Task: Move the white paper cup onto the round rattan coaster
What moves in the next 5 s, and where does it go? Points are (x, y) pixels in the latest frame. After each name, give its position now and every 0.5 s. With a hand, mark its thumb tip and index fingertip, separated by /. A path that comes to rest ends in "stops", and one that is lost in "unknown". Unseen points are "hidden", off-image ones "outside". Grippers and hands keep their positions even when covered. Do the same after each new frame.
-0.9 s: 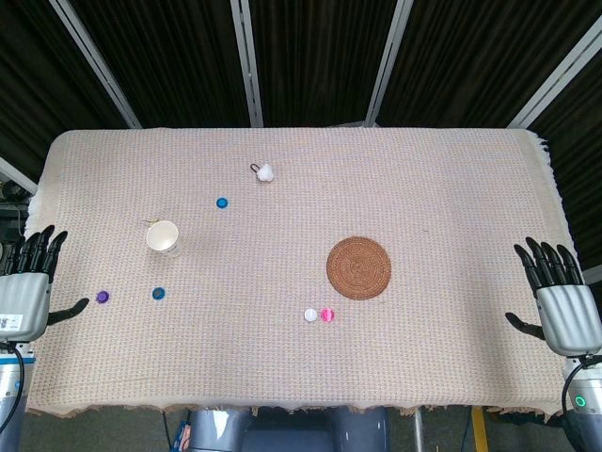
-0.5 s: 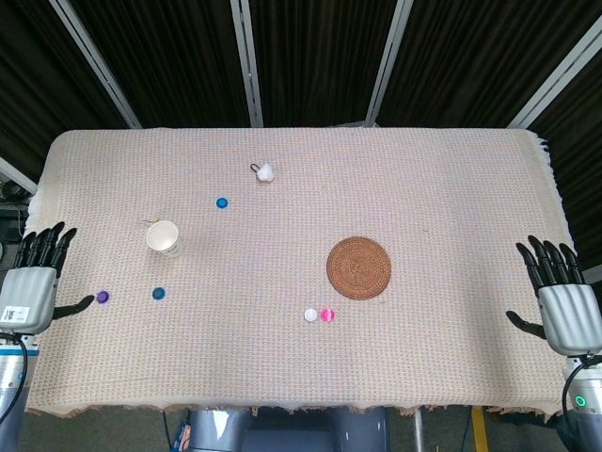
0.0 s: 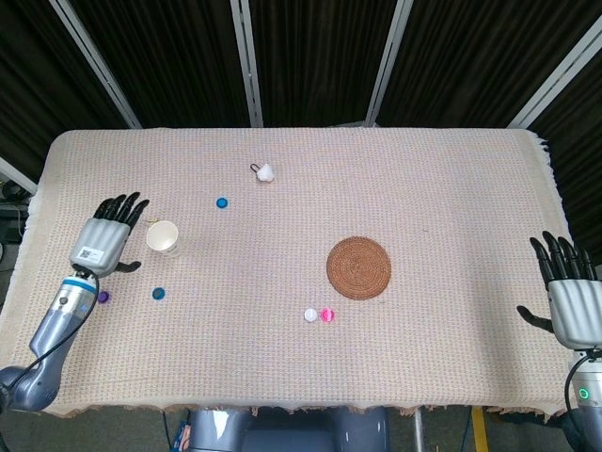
white paper cup: (164, 238) (164, 238) (174, 237) (242, 257) (287, 278) (286, 277) (285, 277) (285, 277) (285, 277) (285, 275) (296, 268)
left robot hand: (140, 264)/(149, 202) (161, 256)/(171, 211) (174, 251)/(180, 220) (238, 271)/(251, 240) (278, 295)/(303, 258) (218, 272)/(228, 215) (109, 272)/(87, 204) (95, 280)/(71, 211) (90, 278)/(69, 209) (92, 277)/(71, 209) (94, 278)/(74, 211)
right robot hand: (518, 308)/(531, 239) (524, 301)/(539, 234) (526, 301)/(543, 233) (531, 299)/(551, 231) (544, 299)/(569, 230) (534, 304)/(554, 234) (489, 309)/(490, 241) (371, 315)/(336, 255) (303, 302)/(265, 251) (297, 293)/(274, 256) (303, 280)/(292, 251)

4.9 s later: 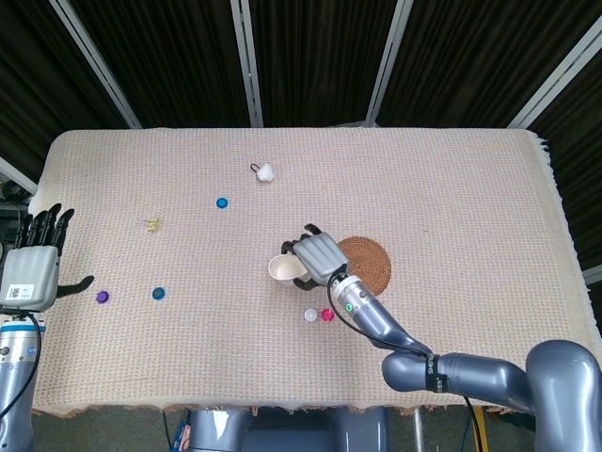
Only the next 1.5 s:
white paper cup: (287, 269) (332, 265) (368, 261) (367, 258)
right robot hand: (294, 281)/(282, 251) (337, 277)/(329, 247) (373, 275)/(366, 238) (377, 280)/(367, 217)

